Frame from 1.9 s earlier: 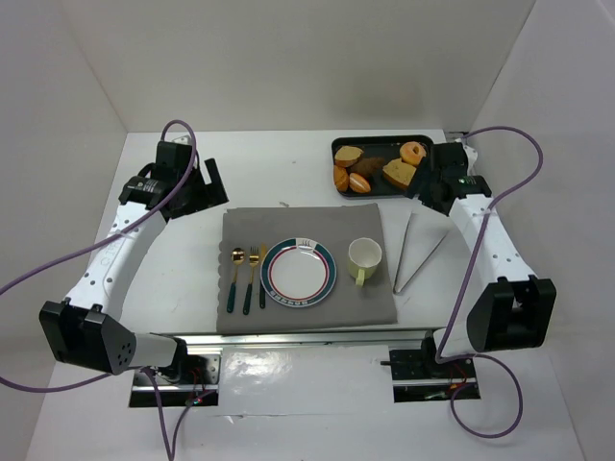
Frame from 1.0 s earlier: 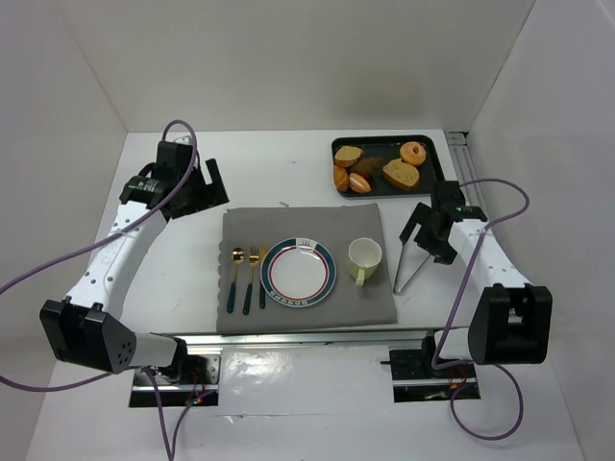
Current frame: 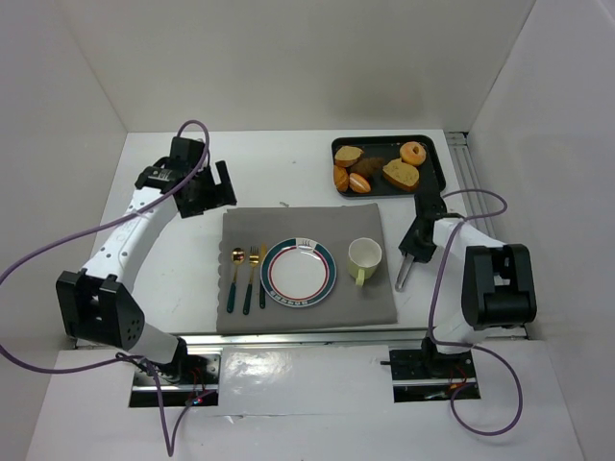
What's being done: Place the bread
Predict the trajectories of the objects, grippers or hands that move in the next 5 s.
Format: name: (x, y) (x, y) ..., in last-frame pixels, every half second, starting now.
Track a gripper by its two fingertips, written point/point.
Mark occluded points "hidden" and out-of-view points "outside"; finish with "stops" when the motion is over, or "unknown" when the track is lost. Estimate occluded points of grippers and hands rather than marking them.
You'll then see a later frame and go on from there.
metal tongs: (410, 255) (416, 206) (386, 185) (384, 174) (380, 174) (380, 174) (391, 169) (357, 176) (331, 230) (321, 242) (327, 214)
dark brown croissant: (368, 167) (368, 167) (368, 167) (368, 167) (367, 166) (367, 164) (376, 156) (327, 167) (299, 235) (297, 268) (304, 274)
robot's left gripper: (203, 211)/(234, 202) (206, 206)/(237, 196) (203, 207)/(234, 197) (203, 208)/(234, 198) (204, 206)/(235, 197) (204, 207)/(235, 198) (204, 207)/(235, 197) (200, 201)/(230, 190) stops
robot's right gripper: (405, 253)/(415, 259) (411, 206)/(418, 210) (376, 183)/(390, 190) (380, 173)/(393, 182) (376, 177)/(388, 188) (378, 177)/(385, 183) (389, 169)/(396, 175) (362, 173)/(372, 175) (328, 246)/(336, 244) (323, 260)/(339, 255) (327, 221)/(345, 216)

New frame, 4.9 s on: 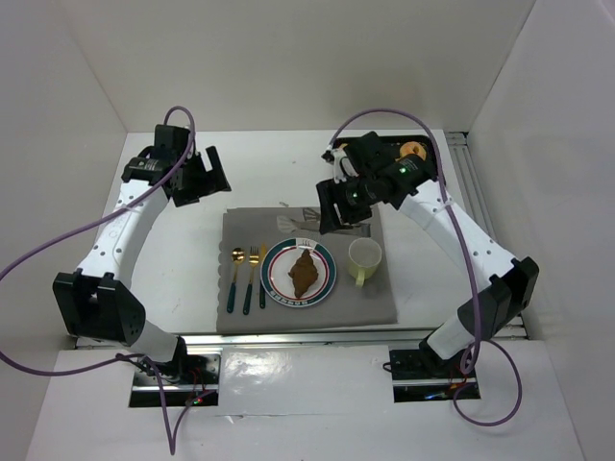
metal tongs: (320, 224) (364, 162) (371, 152) (373, 155) (372, 162) (383, 156) (365, 169) (334, 213) (323, 256) (347, 218) (381, 188)
bread slice: (349, 155) (349, 155) (349, 155) (349, 155) (349, 155) (359, 144) (332, 159) (293, 213) (283, 266) (281, 271) (281, 274)
robot's left gripper: (199, 199)/(229, 188) (199, 202)/(229, 191) (201, 205)/(231, 194) (202, 207)/(231, 196) (198, 206)/(228, 196) (195, 205)/(226, 195) (193, 202)/(224, 192) (180, 201)/(212, 187) (183, 202)/(213, 188) stops
robot's right gripper: (322, 230)/(340, 225) (358, 164)/(376, 169) (371, 156)/(386, 164) (373, 155)/(384, 166) (366, 163)/(373, 171) (376, 164)/(380, 169) (376, 156)/(381, 159) (334, 235)/(340, 235) (323, 260)/(329, 258) (318, 237)/(333, 233) (380, 189)/(396, 192)

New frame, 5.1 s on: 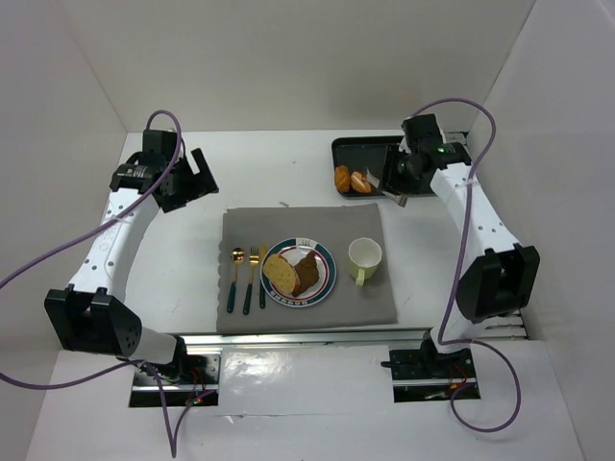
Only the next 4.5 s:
metal tongs: (385, 186) (377, 189) (378, 184) (347, 210) (332, 235) (329, 241) (344, 210) (403, 202) (419, 235) (418, 241)
small roll with white stripe: (360, 182) (360, 182) (361, 174) (321, 199) (303, 230) (301, 247) (301, 253) stops
robot's right gripper: (379, 189)/(395, 192) (372, 189)/(389, 191) (374, 186)/(383, 187) (356, 194)/(366, 193) (331, 245)/(339, 241) (326, 251)/(343, 243) (339, 214)/(361, 209) (395, 207)/(418, 211) (411, 238)/(431, 248) (419, 205)/(447, 222)

